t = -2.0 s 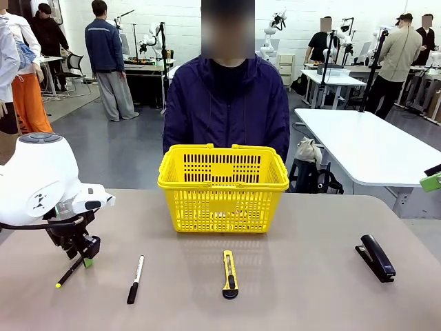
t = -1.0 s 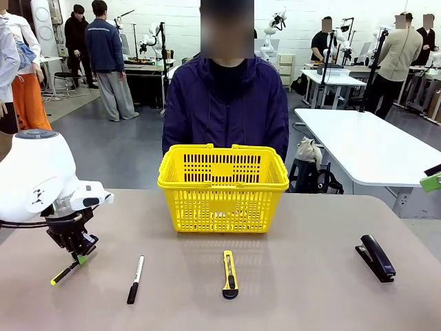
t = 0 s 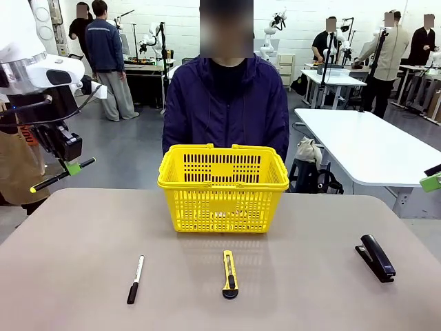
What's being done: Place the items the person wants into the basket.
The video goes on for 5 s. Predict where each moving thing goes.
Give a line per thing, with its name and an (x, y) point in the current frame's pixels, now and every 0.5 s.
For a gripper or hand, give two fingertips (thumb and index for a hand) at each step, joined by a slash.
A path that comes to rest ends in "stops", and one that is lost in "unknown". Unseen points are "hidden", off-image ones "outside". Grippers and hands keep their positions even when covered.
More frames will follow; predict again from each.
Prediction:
black pen with yellow tip: (63, 175) (64, 174) (93, 169) (186, 152) (211, 151) (212, 155) (211, 161) (210, 175) (210, 189) (210, 199) (210, 214)
robot's left gripper: (75, 172)/(72, 171) (75, 171)/(72, 169) (108, 170)/(106, 168) (196, 152)/(196, 149) (219, 154)/(219, 152) (220, 157)/(219, 155) (220, 158)/(220, 156) (218, 178)/(218, 176) (215, 192)/(214, 191) (217, 195)/(216, 189) (218, 195)/(215, 186)

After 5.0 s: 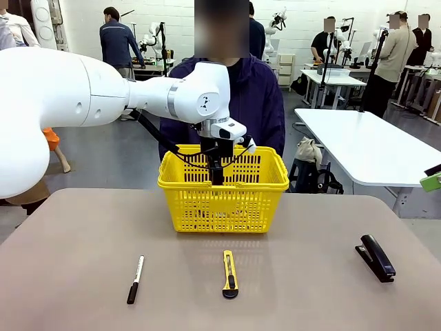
robot's left gripper: (218, 195)/(215, 186) (218, 194)/(215, 180) (208, 160)/(204, 143) (135, 143)/(126, 119) (91, 168)/(79, 147) (91, 167)/(80, 146) (91, 167)/(79, 146) (55, 153)/(48, 138) outside outside outside

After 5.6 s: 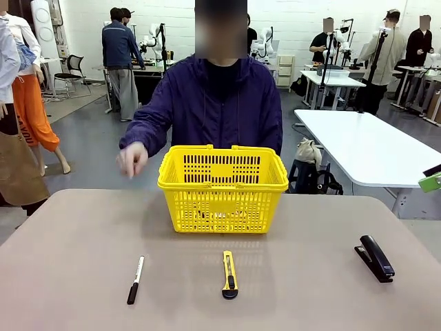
hand on the left: (137, 174)/(130, 179) (140, 192)/(133, 204) (142, 210)/(135, 230) (141, 208)/(133, 228) (143, 206)/(135, 226) (145, 205)/(137, 224) (146, 203)/(137, 222) (146, 201)/(138, 220) stops
robot's left gripper: outside outside outside outside (65, 180)/(49, 166) (98, 223)/(67, 209) (120, 241)/(86, 228) (123, 241)/(89, 229) (125, 242)/(92, 231) (151, 264)/(113, 257) (158, 270)/(121, 266)

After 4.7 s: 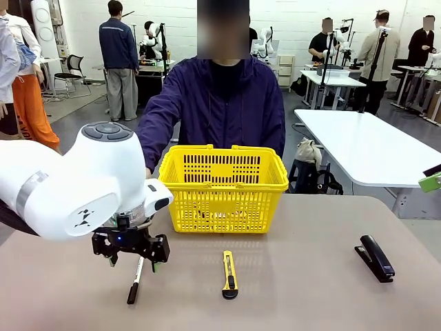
white marker with black cap: (136, 280) (136, 280) (136, 280) (136, 280) (136, 280) (136, 280) (137, 278) (126, 249) (111, 202) (114, 184) (141, 170)
hand on the left: (148, 200)/(141, 219) (147, 200)/(140, 219) (146, 200)/(138, 219) (146, 200)/(137, 219) (145, 199)/(137, 216) (157, 177)/(151, 181) outside outside outside outside outside
robot's left gripper: (155, 268)/(117, 263) (159, 272)/(122, 270) (156, 274)/(118, 275) (153, 281)/(115, 284) (147, 286)/(126, 288) (147, 286)/(130, 287) (141, 287)/(135, 287) (131, 268)/(124, 267) (113, 194)/(106, 193) (117, 187)/(110, 186) (118, 186)/(110, 185)

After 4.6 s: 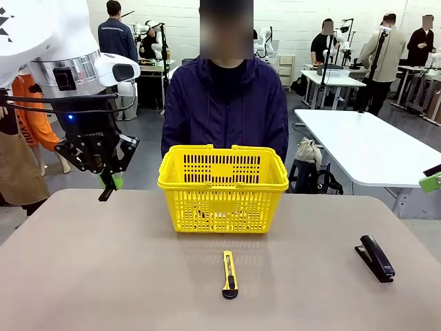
white marker with black cap: (115, 181) (148, 167) (180, 154) (208, 144) (216, 147) (215, 152) (211, 166) (208, 174) (206, 183) (205, 186) (205, 191)
robot's left gripper: (118, 186)/(110, 186) (118, 186)/(110, 185) (173, 161)/(167, 159) (206, 150)/(203, 147) (212, 152)/(209, 149) (211, 156)/(208, 154) (207, 171)/(204, 168) (206, 178)/(204, 175) (202, 187)/(200, 184) (200, 191)/(198, 188) (205, 194)/(200, 186)

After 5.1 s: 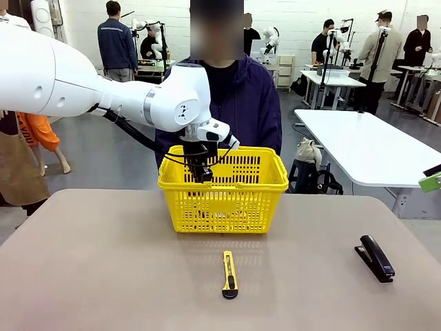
white marker with black cap: (205, 192) (206, 200) (206, 207) (206, 214) stops
robot's left gripper: (207, 195)/(198, 182) (207, 194)/(199, 184) (208, 194)/(197, 179) (210, 190)/(199, 175) (207, 156)/(192, 141) (186, 166)/(169, 146) (175, 172)/(157, 152) (177, 173)/(160, 153) (173, 157)/(158, 140) (90, 121)/(89, 109) (3, 134)/(16, 127)

